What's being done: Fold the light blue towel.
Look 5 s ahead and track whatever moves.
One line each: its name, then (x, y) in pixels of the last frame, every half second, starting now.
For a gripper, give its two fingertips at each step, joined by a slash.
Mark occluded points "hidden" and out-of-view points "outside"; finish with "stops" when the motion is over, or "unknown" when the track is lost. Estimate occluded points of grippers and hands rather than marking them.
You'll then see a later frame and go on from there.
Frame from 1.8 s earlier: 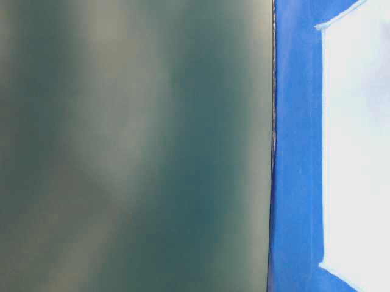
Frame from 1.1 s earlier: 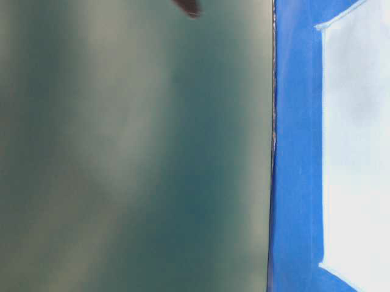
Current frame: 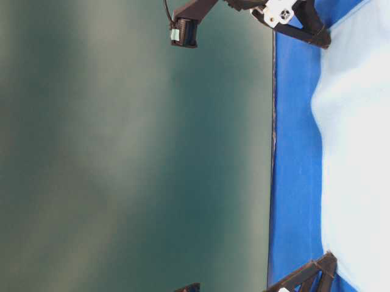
light blue towel: (369, 146) (367, 146) (352, 149) (356, 149) (379, 147) (385, 146) (386, 146) (386, 146) (386, 146) (386, 146) (368, 150)
left gripper: (335, 259)/(330, 253) (330, 259)/(326, 255) (290, 265)/(286, 260) (319, 282)/(314, 275) outside outside outside outside outside outside (301, 291)/(296, 290)
right gripper: (330, 42)/(327, 47) (325, 42)/(322, 47) (291, 38)/(288, 44) (300, 31)/(297, 37) outside outside outside outside (388, 2)/(373, 6) (385, 5)/(378, 10) (345, 6)/(341, 12)

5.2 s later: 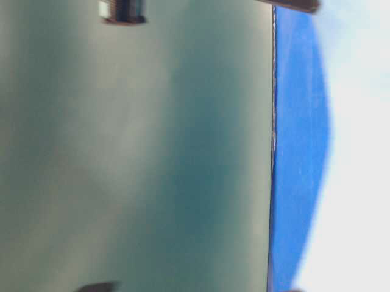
light blue towel: (356, 152) (258, 152) (265, 155) (276, 132) (286, 103) (296, 56) (309, 20) (329, 60) (350, 100) (357, 114) (360, 119)
left gripper: (301, 291)/(296, 290) (170, 291)/(165, 291) (172, 284)/(165, 279) (167, 167)/(156, 159) (181, 89)/(169, 79) outside outside outside (389, 133)/(382, 126) (389, 193)/(374, 162) (315, 256)/(296, 216)
right gripper: (319, 6)/(314, 12) (187, 4)/(183, 10) (191, 12)/(187, 18) (181, 78)/(177, 83) (183, 106)/(179, 110) outside outside outside (251, 139)/(248, 143) (256, 131)/(252, 136) (225, 101)/(221, 105)

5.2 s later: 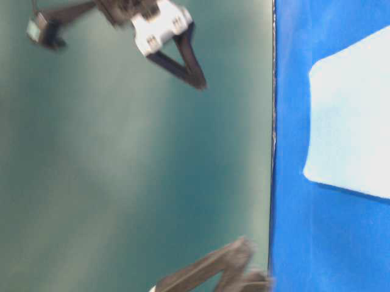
light blue towel: (360, 119) (360, 119) (360, 119) (360, 119) (360, 119) (358, 118) (352, 117) (347, 116) (340, 113) (332, 108) (355, 105)
left gripper: (270, 281)/(250, 242) (193, 288)/(187, 273) (199, 261)/(192, 254) (237, 223)/(231, 217) (290, 190)/(286, 185) (318, 170)/(315, 165) (303, 170)/(300, 166) (288, 171)/(284, 166) (276, 171)/(272, 166) (267, 170)/(262, 165) (342, 181)/(337, 175)
right gripper: (205, 84)/(202, 88) outside (210, 13)/(205, 18) (239, 32)/(235, 37) (290, 65)/(287, 69) (317, 85)/(315, 90) (304, 85)/(301, 90) (291, 86)/(288, 91) (281, 76)/(277, 81) (271, 59)/(268, 64) (331, 40)/(327, 47)

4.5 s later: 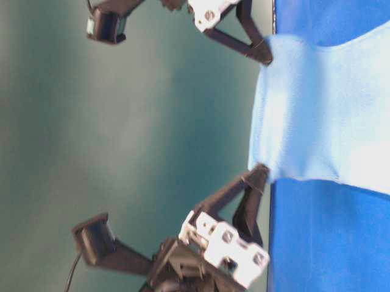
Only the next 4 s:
light blue towel: (332, 108) (355, 105) (369, 104) (370, 106) stops
left gripper: (267, 170)/(261, 165) (344, 181)/(339, 175) (384, 193)/(374, 185) (370, 208)/(347, 194) (321, 233)/(291, 213) outside outside outside outside
right gripper: (271, 58)/(268, 64) (333, 40)/(328, 46) (362, 27)/(354, 35) (345, 24)/(330, 34) (299, 18)/(283, 32) outside outside outside outside

